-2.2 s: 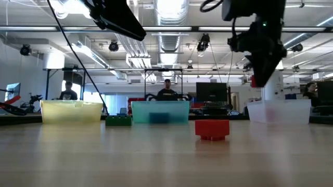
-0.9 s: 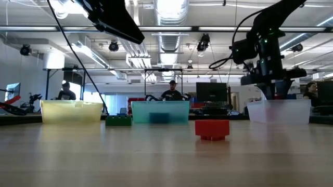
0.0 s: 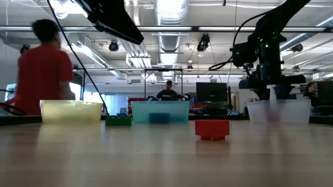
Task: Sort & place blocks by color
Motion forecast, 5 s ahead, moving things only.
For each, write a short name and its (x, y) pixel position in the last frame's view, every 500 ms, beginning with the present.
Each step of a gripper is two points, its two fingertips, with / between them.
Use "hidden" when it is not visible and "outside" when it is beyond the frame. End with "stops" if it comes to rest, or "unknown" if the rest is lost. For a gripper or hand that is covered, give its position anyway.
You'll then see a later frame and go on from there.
green block: (119, 121) (119, 121) (119, 121) (119, 121) (119, 121) (119, 121) (119, 121) (120, 115) (123, 107) (103, 84) (80, 93)
robot's left gripper: (139, 42)/(141, 39) (134, 47)/(136, 45) (126, 64)/(127, 63) (116, 95)/(113, 97) (121, 101)/(120, 103) (120, 107)/(119, 109) (121, 111)/(119, 115) (120, 120)/(117, 123) (124, 106)/(123, 107) (100, 75)/(104, 76) (77, 93)/(83, 95)
robot's right gripper: (265, 105)/(277, 104) (252, 84)/(262, 84) (242, 58)/(249, 61) (229, 45)/(234, 48) (226, 48)/(230, 51) (226, 50)/(230, 53) (226, 50)/(230, 53) (227, 53)/(231, 55) (229, 59)/(233, 60) stops

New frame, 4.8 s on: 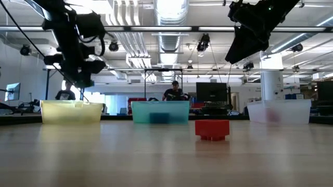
green block: (84, 84) (73, 106) (73, 109) (72, 113) (72, 116) stops
robot's left gripper: (81, 82)/(87, 83) (71, 103)/(77, 105) (67, 105)/(76, 108) (70, 101)/(82, 103) (81, 78)/(93, 78) (113, 58)/(122, 53) (138, 45)/(144, 34) (144, 43)/(150, 31) stops
robot's right gripper: (228, 58)/(232, 60) (228, 58)/(232, 60) (228, 58)/(232, 60) (228, 58)/(232, 60) (228, 53)/(232, 57) (242, 43)/(242, 52) (265, 27)/(258, 41) (261, 36)/(250, 49) (240, 23)/(229, 37) (239, 54)/(223, 57) (248, 89)/(227, 87)

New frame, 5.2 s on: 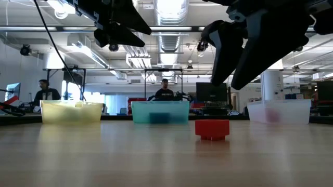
red block: (212, 130) (212, 130) (212, 130) (212, 130) (210, 125) (203, 101) (241, 72) (274, 108) (297, 120) stops
robot's left gripper: (143, 43)/(149, 33) (142, 45)/(148, 35) (143, 45)/(148, 35) (142, 46)/(148, 35) (141, 48)/(147, 39) (141, 48)/(147, 38) (143, 45)/(149, 35) (145, 38)/(150, 27) (144, 39)/(150, 29) (141, 55)/(149, 42) (7, 89)/(21, 94)
robot's right gripper: (238, 88)/(220, 86) (231, 97)/(206, 92) (221, 119)/(199, 113) (218, 132)/(198, 124) (207, 137)/(194, 131) (188, 110)/(183, 108) (231, 75)/(234, 72) (259, 90)/(268, 87) (240, 85)/(251, 84) (211, 52)/(214, 55) (209, 51)/(212, 54)

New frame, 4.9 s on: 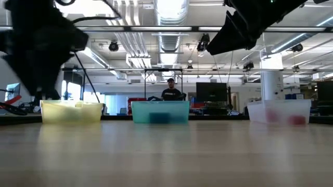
blue block: hidden hidden hidden hidden hidden hidden (29, 82) (121, 18) (141, 3) (144, 1) (145, 2)
robot's left gripper: (38, 93)/(52, 95) outside outside outside outside outside outside (119, 19)/(122, 15) outside stops
robot's right gripper: (209, 49)/(212, 52) (208, 58)/(211, 60) (208, 58)/(211, 59) (207, 57)/(209, 57) (205, 55)/(208, 55) (206, 55)/(208, 55) (205, 53)/(206, 54) outside outside/(158, 3) outside outside

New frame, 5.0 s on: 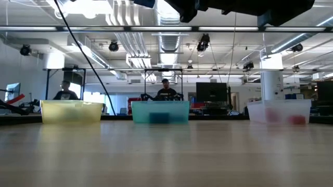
blue block: (145, 2) (146, 2) (152, 17) (162, 51) (173, 80) (177, 105) (177, 112) (177, 115) stops
robot's left gripper: outside (140, 3)/outside (140, 5)/(145, 1) (138, 8)/(148, 0) (138, 20)/(150, 13) (137, 21)/(149, 15) (137, 22)/(149, 15) (102, 74)/(116, 68) outside outside outside
robot's right gripper: outside outside outside (151, 24)/(152, 26) (170, 74)/(173, 74) (173, 87)/(176, 87) (172, 82)/(177, 82) (184, 61)/(186, 62) (188, 52)/(189, 53) stops

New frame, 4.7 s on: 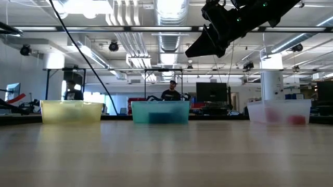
green block: hidden hidden hidden hidden hidden hidden hidden (48, 86) (70, 79) (70, 83) (73, 92)
robot's left gripper: outside outside outside outside outside outside outside/(10, 115) (60, 86)/(70, 84) (69, 79)/(77, 82) (64, 81)/(72, 85) (68, 80)/(78, 85)
robot's right gripper: (188, 52)/(189, 53) (188, 52)/(189, 54) (188, 52)/(189, 54) (188, 52)/(189, 54) (188, 56)/(188, 57) (186, 67)/(187, 67) (184, 52)/(184, 53) stops

